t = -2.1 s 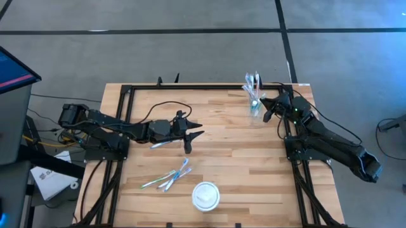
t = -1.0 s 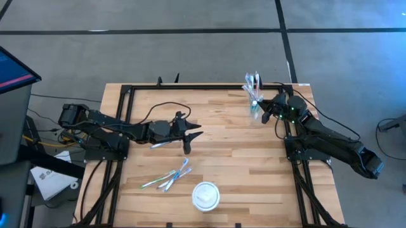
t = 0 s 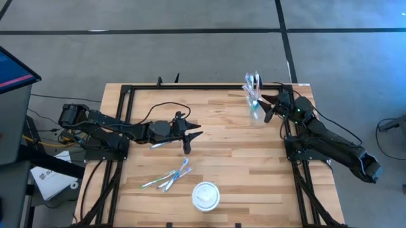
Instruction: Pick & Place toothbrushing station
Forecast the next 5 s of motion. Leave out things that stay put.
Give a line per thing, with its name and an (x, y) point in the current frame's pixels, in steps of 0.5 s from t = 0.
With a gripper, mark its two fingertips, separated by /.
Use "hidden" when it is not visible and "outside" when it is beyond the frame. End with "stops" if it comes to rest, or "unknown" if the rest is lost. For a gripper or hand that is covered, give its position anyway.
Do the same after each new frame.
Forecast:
blue and white toothbrush: (167, 141) (167, 141) (167, 141) (167, 141) (167, 141) (167, 141) (167, 141) (172, 137) (180, 132) (195, 123) (212, 124)
robot's left gripper: (201, 126)/(203, 131) (195, 132)/(197, 137) (181, 136)/(183, 139) (169, 139)/(171, 142) (161, 143)/(163, 146) (155, 145)/(157, 147) (153, 145)/(155, 148) (154, 145)/(154, 146) (171, 141)/(171, 141) (190, 133)/(190, 133) (207, 132)/(207, 132)
robot's right gripper: (257, 100)/(261, 96) (252, 111)/(254, 106) (250, 115)/(252, 110) (250, 115)/(252, 110) (250, 115)/(252, 110) (250, 115)/(252, 110) (250, 115)/(252, 110) (250, 115)/(252, 110) (251, 114)/(252, 108) (251, 117)/(251, 111) (250, 119)/(250, 112)

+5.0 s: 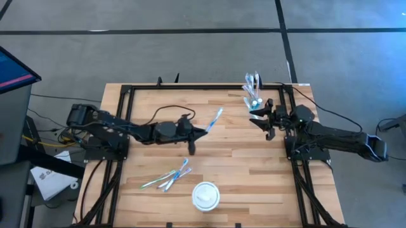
blue and white toothbrush: (212, 124) (226, 123) (241, 123) (242, 123) (242, 122) (242, 121) (242, 120) (244, 117) (250, 109) (256, 105) (257, 104)
robot's left gripper: (207, 132)/(207, 132) (221, 129)/(222, 129) (233, 130)/(233, 131) (234, 130)/(234, 130) (234, 130)/(234, 130) (234, 130)/(234, 130) (233, 127)/(235, 130) (227, 122)/(228, 126) (221, 126)/(222, 129) stops
robot's right gripper: (250, 119)/(250, 112) (247, 118)/(247, 111) (247, 120)/(246, 114) (247, 120)/(247, 113) (243, 121)/(242, 115) (242, 119)/(242, 117) (242, 118)/(242, 118) (243, 113)/(243, 112) (250, 102)/(250, 102) (256, 99)/(256, 99) (260, 95)/(260, 95)

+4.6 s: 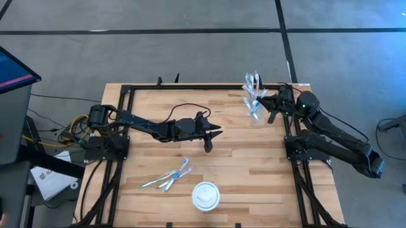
robot's left gripper: (221, 128)/(222, 131) (221, 128)/(222, 131) (221, 128)/(222, 131) (221, 129)/(222, 132) (221, 129)/(222, 132) (221, 129)/(222, 132) (221, 129)/(222, 132) (221, 129)/(222, 132) (221, 129)/(222, 132) (221, 129)/(222, 133) (207, 135)/(208, 138)
robot's right gripper: (257, 98)/(257, 98) (261, 95)/(261, 95) (259, 96)/(259, 96) (257, 99)/(257, 98) (256, 100)/(257, 100) (256, 101)/(257, 100) (256, 102)/(256, 101) (255, 102)/(257, 100) (254, 100)/(258, 96) (254, 96)/(258, 92) (257, 92)/(261, 88)

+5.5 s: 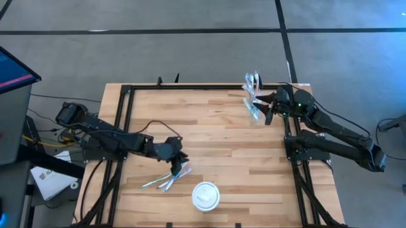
green and white toothbrush: (159, 179) (159, 179) (159, 179) (159, 179) (158, 179) (158, 179) (159, 179) (161, 177) (168, 173) (177, 164) (191, 150)
robot's left gripper: (188, 156)/(189, 159) (175, 171)/(176, 174) (164, 176)/(165, 179) (155, 180)/(157, 183) (153, 182)/(155, 185) (152, 182)/(154, 184) (154, 182)/(154, 182) (157, 180)/(157, 180) (162, 178)/(162, 178) (171, 168)/(171, 168) (188, 152)/(188, 152)
robot's right gripper: (253, 103)/(256, 98) (250, 112)/(251, 107) (247, 118)/(248, 113) (244, 118)/(245, 113) stops

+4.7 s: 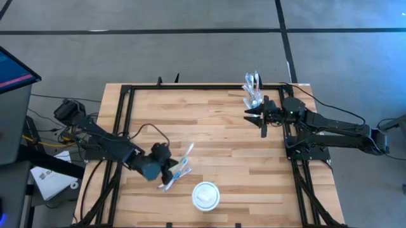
green and white toothbrush: (182, 159) (197, 144) (208, 144) (218, 145) (227, 146) stops
robot's left gripper: (178, 162)/(178, 162) (194, 146)/(194, 146) (202, 137)/(202, 137) (210, 133)/(210, 133) (210, 135)/(210, 135) (206, 128)/(207, 131) (212, 134)/(212, 137) (215, 138)/(215, 141) (213, 140)/(214, 143) stops
robot's right gripper: (244, 117)/(245, 112) (243, 122)/(243, 117) (234, 123)/(233, 117) (227, 128)/(226, 122) (228, 132)/(226, 127) (232, 131)/(231, 126) stops

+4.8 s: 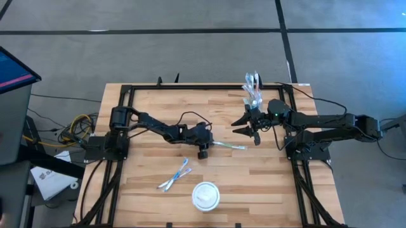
green and white toothbrush: (228, 146) (225, 138) (224, 130) (225, 120) (226, 110) (229, 109) (231, 113) stops
robot's left gripper: (212, 141)/(213, 144) (212, 140)/(212, 140) (214, 128)/(214, 128) (213, 118)/(213, 118) (212, 116)/(212, 116) (212, 115)/(212, 116) (214, 120)/(215, 121) stops
robot's right gripper: (233, 131)/(231, 125) (233, 131)/(231, 126) (233, 131)/(231, 126) (233, 130)/(231, 125) (233, 133)/(231, 127) (232, 130)/(231, 125) (232, 125)/(231, 120) (233, 120)/(232, 114) (233, 116)/(233, 116) (234, 130)/(234, 130) (235, 124)/(233, 120)

